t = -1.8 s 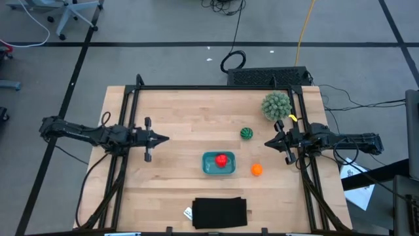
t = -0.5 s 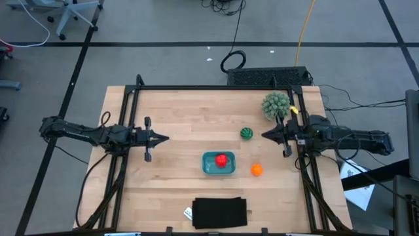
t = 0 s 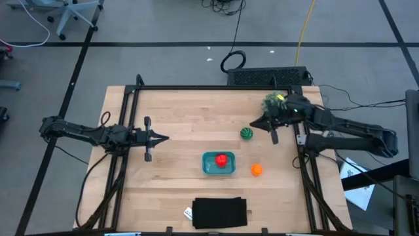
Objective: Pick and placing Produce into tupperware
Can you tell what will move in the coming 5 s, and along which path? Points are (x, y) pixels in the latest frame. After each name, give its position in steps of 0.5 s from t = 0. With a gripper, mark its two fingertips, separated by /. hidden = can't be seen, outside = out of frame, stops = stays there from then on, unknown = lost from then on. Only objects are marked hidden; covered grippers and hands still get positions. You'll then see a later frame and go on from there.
robot's right gripper: (251, 123)/(251, 123) (244, 118)/(244, 118) (243, 118)/(243, 118) (247, 121)/(246, 119) (250, 130)/(243, 118) (251, 133)/(242, 120) (250, 139)/(242, 125) (248, 140)/(240, 126) stops

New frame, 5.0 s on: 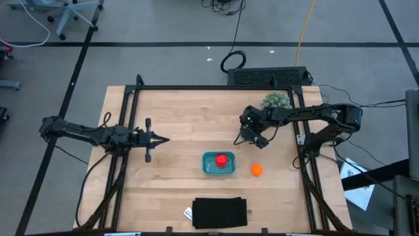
green toy watermelon: (246, 134) (246, 134) (246, 132) (246, 127) (246, 122) (247, 123) (246, 130) (239, 135) (227, 141) (216, 148) (212, 155)
robot's right gripper: (247, 142)/(239, 129) (246, 141)/(240, 130) (246, 139)/(240, 129) (241, 132)/(237, 120) (242, 128)/(239, 115) (246, 127)/(245, 114) (246, 137)/(244, 124) (236, 140)/(234, 127) (223, 147)/(220, 134) (214, 154)/(211, 142) (212, 161)/(207, 149)

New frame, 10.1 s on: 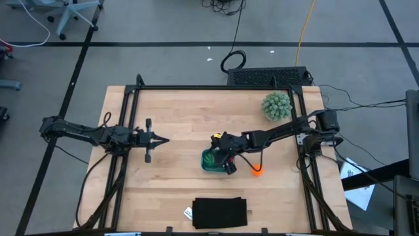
robot's right gripper: (212, 165)/(207, 152) (211, 159)/(209, 151) (216, 149)/(216, 149) (222, 146)/(222, 146) (230, 135)/(230, 135) (246, 132)/(246, 132) (255, 141)/(255, 141) (261, 147)/(261, 147) (262, 152)/(262, 152) (262, 158)/(262, 158) (261, 167)/(260, 161)

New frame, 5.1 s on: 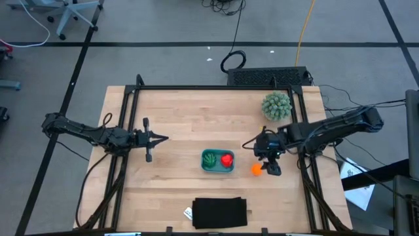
robot's right gripper: (261, 169)/(259, 161) (259, 172)/(257, 158) (257, 175)/(255, 161) stops

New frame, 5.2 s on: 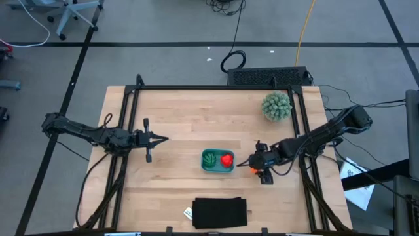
toy orange: (255, 168) (253, 165) (254, 153) (255, 135) (247, 128) (231, 132) (221, 138) (219, 149) (220, 160) (218, 164) (218, 165)
robot's right gripper: (254, 174)/(253, 164) (252, 170)/(250, 160) (253, 162)/(251, 151) (254, 139)/(254, 128) (246, 130)/(246, 119) (230, 138)/(229, 126) (219, 144)/(217, 133) (218, 157)/(214, 147) (220, 166)/(216, 156) (216, 169)/(212, 159) (217, 170)/(214, 160)

